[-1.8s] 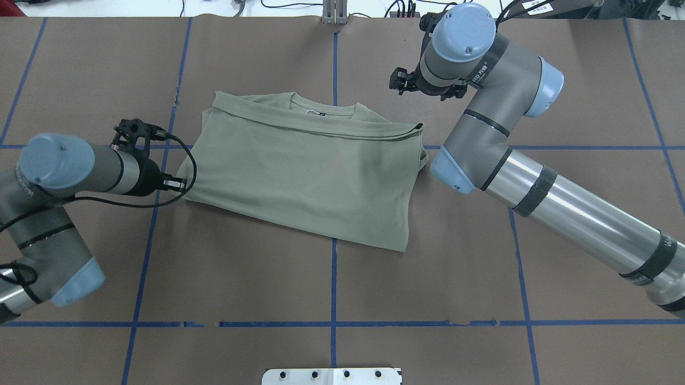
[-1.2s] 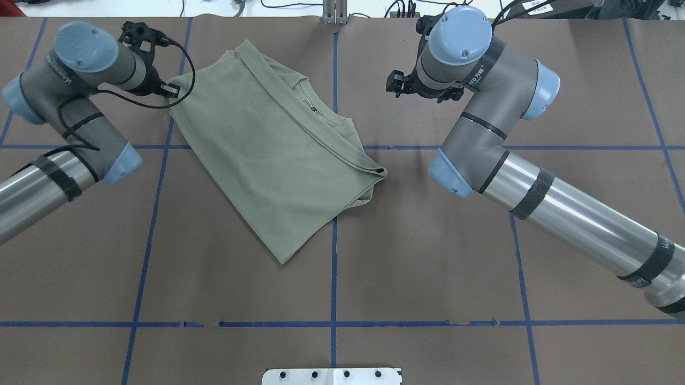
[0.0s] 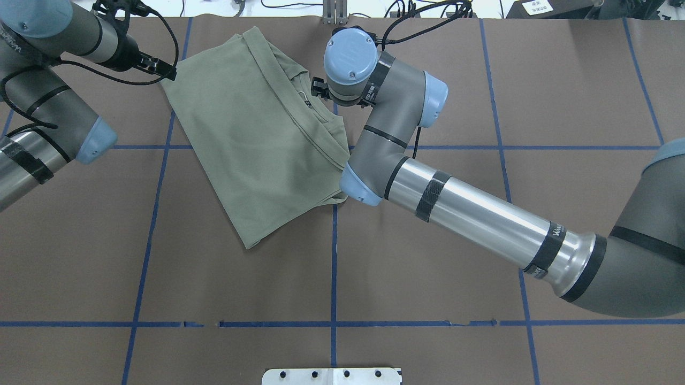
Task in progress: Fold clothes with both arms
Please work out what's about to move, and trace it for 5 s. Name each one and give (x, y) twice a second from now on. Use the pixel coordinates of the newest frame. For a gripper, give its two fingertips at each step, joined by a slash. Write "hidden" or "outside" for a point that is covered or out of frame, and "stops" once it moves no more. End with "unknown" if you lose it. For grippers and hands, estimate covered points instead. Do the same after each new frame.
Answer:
olive green shirt: (261, 136) (261, 136) (261, 136) (262, 136) (265, 138) (267, 141) (278, 148) (315, 170) (324, 177) stops
robot's left gripper: (140, 63)/(174, 76) (141, 66)/(175, 78) (141, 66)/(175, 79) (141, 67)/(175, 79) (141, 67)/(175, 79) (142, 68)/(176, 79) (145, 70)/(179, 81) (146, 71)/(180, 82) (148, 70)/(182, 81) (164, 82)/(198, 89) (206, 166)/(241, 162)
robot's right gripper: (328, 97)/(362, 103) (327, 113)/(356, 117) (329, 118)/(353, 120) (330, 119)/(349, 121) (331, 121)/(345, 122) (334, 121)/(335, 121) (357, 148)/(358, 148) (392, 189)/(393, 189) (400, 203)/(407, 203) (383, 191)/(419, 193) (381, 191)/(424, 198)

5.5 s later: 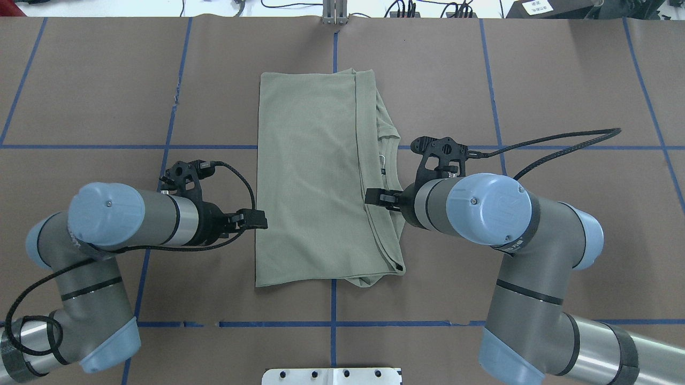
robot's left gripper: (230, 231)/(266, 223) (244, 261)/(276, 252) (249, 274)/(281, 264) (253, 277)/(284, 267) (255, 275)/(283, 267) (256, 277)/(283, 269) (267, 278)/(279, 275) (276, 278)/(277, 277) stops
robot's right gripper: (375, 199)/(417, 206) (373, 200)/(415, 208) (373, 200)/(415, 208) (372, 200)/(414, 208) (373, 201)/(415, 208) (373, 202)/(415, 209) (373, 204)/(415, 211) (373, 210)/(413, 228) (361, 224)/(397, 247) (355, 244)/(391, 265) (357, 249)/(392, 270)

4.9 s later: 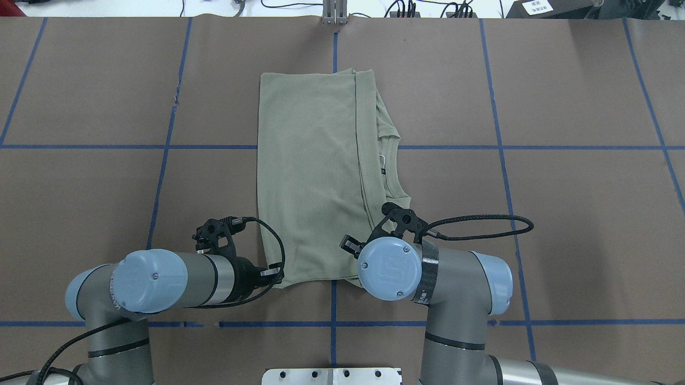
robot's right gripper: (356, 249)/(392, 270) (355, 250)/(391, 271) (354, 255)/(396, 259) (369, 269)/(406, 255) (380, 270)/(406, 254) (386, 268)/(400, 259) (394, 259)/(394, 259) (417, 262)/(417, 262) (429, 284)/(433, 284) (393, 279)/(424, 277) (372, 250)/(413, 264)

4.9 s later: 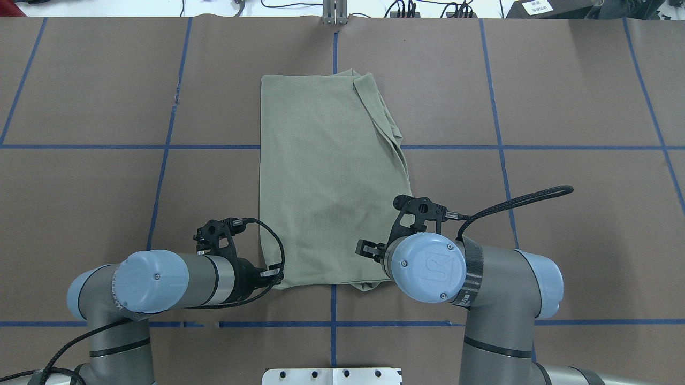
olive green shirt: (332, 182) (332, 182) (332, 182) (332, 182) (332, 182) (332, 182) (332, 202) (331, 224) (331, 212) (331, 202) (331, 191)
robot's left gripper: (277, 278)/(279, 278) (278, 278)/(280, 278) (278, 278)/(280, 278) (278, 278)/(279, 278) (278, 278)/(279, 278) (279, 278)/(280, 278) (282, 288)/(283, 288) (271, 301)/(273, 300) (272, 233)/(274, 233) (269, 191)/(271, 191) (271, 171)/(272, 171)
robot's right gripper: (373, 252)/(414, 263) (372, 251)/(405, 273) (370, 262)/(401, 284) (369, 265)/(392, 282) (373, 270)/(380, 275) (374, 268)/(376, 269) (381, 274)/(383, 275) (382, 287)/(384, 288) (365, 230)/(366, 231) (355, 180)/(356, 181) (353, 150)/(355, 151)

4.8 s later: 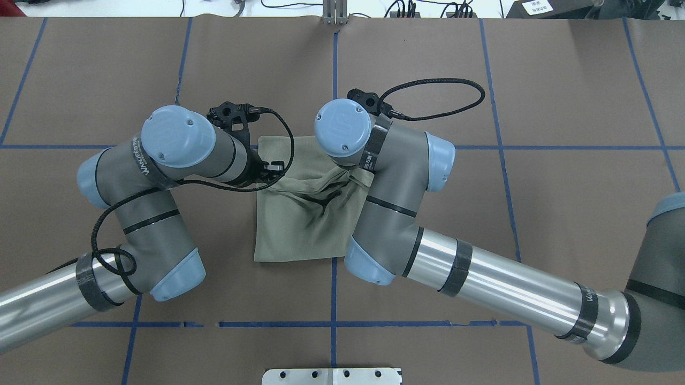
olive green shirt: (331, 197) (333, 182) stops
robot's left gripper: (270, 179)/(271, 179) (269, 157)/(271, 157) (269, 149)/(271, 149) (252, 138)/(282, 138) (220, 120)/(255, 126) stops
robot's right gripper: (352, 159)/(353, 160) (358, 141)/(360, 141) (363, 140)/(364, 141) (347, 131)/(370, 139) (325, 153)/(363, 156) (338, 153)/(376, 149) (400, 128)/(435, 115) (405, 110)/(441, 98) (345, 128)/(381, 128) (344, 150)/(369, 155) (349, 141)/(364, 145)

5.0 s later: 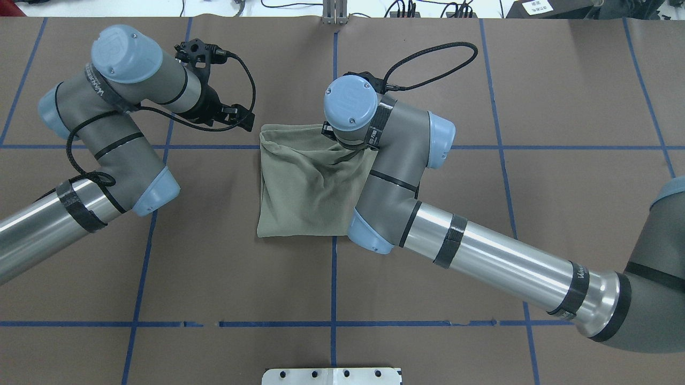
robot's left gripper: (215, 122)/(250, 127) (216, 122)/(251, 127) (216, 122)/(251, 127) (215, 123)/(251, 127) (216, 123)/(251, 128) (217, 122)/(252, 126) (182, 113)/(219, 119) (59, 69)/(98, 89) outside outside outside
robot's right gripper: (348, 142)/(365, 146) (354, 140)/(369, 144) (354, 142)/(364, 145) (364, 135)/(364, 135) (381, 117)/(381, 117) (371, 113)/(388, 116) (398, 82)/(438, 82) (539, 49)/(580, 38) outside outside outside

